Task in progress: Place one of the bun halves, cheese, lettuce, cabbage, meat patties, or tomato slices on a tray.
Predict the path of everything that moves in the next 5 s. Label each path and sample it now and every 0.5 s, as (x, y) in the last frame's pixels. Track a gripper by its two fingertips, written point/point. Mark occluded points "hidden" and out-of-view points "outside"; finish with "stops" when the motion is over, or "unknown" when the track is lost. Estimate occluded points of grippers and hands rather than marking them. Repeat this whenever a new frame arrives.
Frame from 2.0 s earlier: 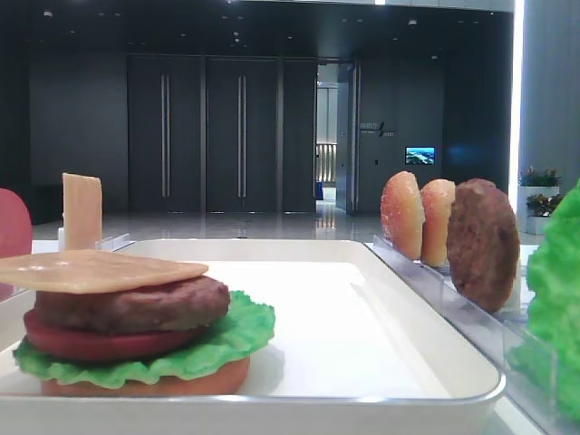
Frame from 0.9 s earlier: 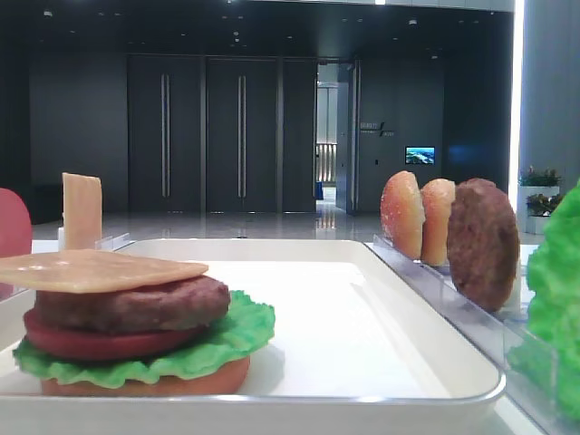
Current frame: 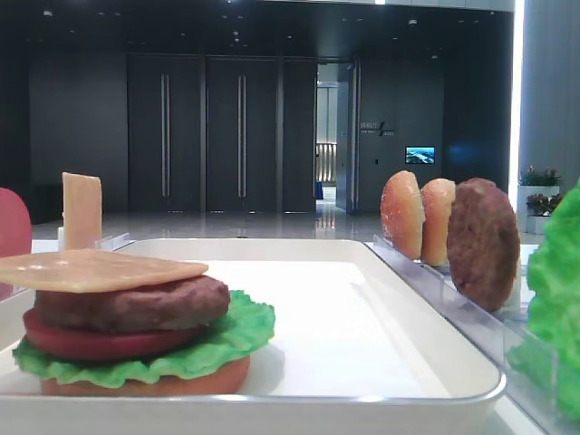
black robot gripper: outside outside outside (542, 113)/(578, 115) (522, 117)/(572, 123) (462, 111)/(527, 128) (423, 114)/(488, 132) (384, 118)/(449, 136) (365, 136)/(429, 155) (363, 148)/(426, 167) (364, 156)/(427, 174)

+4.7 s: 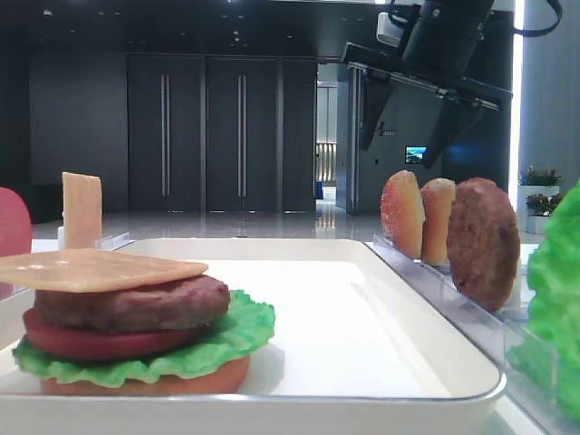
sesame top bun half: (402, 216) (402, 216) (402, 216) (402, 216) (402, 216) (402, 216) (402, 215) (402, 211) (401, 180) (397, 134) (380, 89)
black robot gripper: (363, 149)/(427, 168) (364, 160)/(426, 178) (364, 170)/(426, 188) (364, 174)/(426, 190) (364, 182)/(424, 196) (377, 193)/(422, 198) (387, 196)/(419, 191) (386, 192)/(419, 187) (386, 161)/(420, 156) (383, 111)/(419, 105) (364, 56)/(407, 48)

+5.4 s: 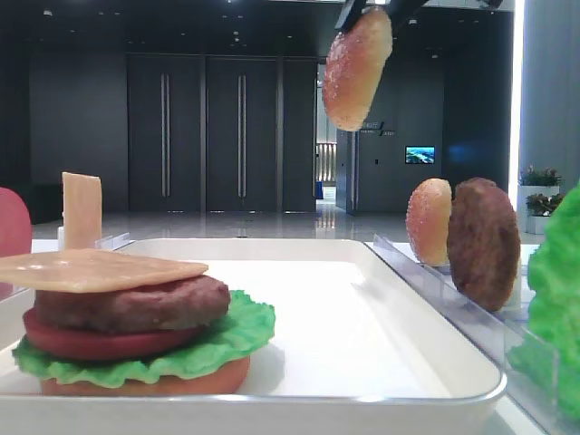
sesame top bun half: (357, 69) (304, 45) (163, 31) (42, 2) (29, 50) (96, 115) (76, 133) (85, 160) (69, 174) (69, 176) (84, 183)
black robot gripper: (341, 29)/(388, 30) (302, 0)/(346, 3) (179, 0)/(207, 1) (58, 0)/(90, 1) (41, 0)/(66, 32) (93, 41)/(136, 102) (76, 55)/(119, 121) (90, 85)/(129, 146) (76, 95)/(114, 160) (78, 98)/(118, 163) (91, 108)/(134, 170)

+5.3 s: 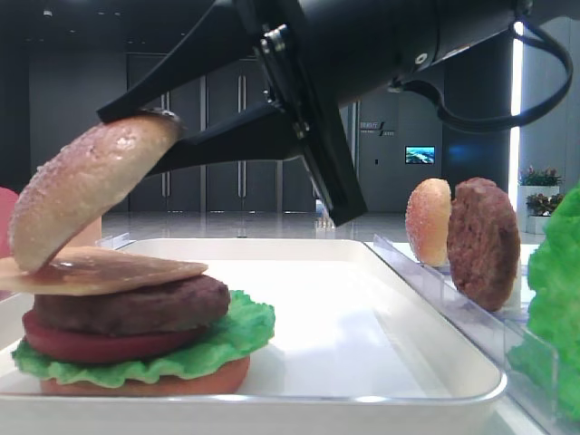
sesame top bun half: (92, 188) (92, 188) (99, 194) (124, 210) (134, 224) (140, 237) (142, 246) stops
black robot gripper: (99, 114)/(142, 175) (99, 114)/(143, 175) (92, 105)/(148, 198) (95, 113)/(180, 232) (120, 146)/(206, 249) (141, 175)/(227, 264) (151, 190)/(238, 271) (172, 157)/(255, 235) (233, 70)/(303, 149) (361, 37)/(418, 98) (492, 105)/(551, 139)

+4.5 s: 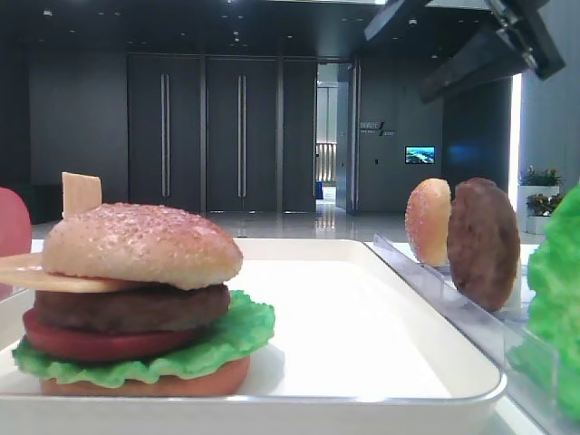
black robot gripper: (366, 35)/(422, 96) (498, 108)/(557, 141) outside outside outside outside outside outside outside outside outside

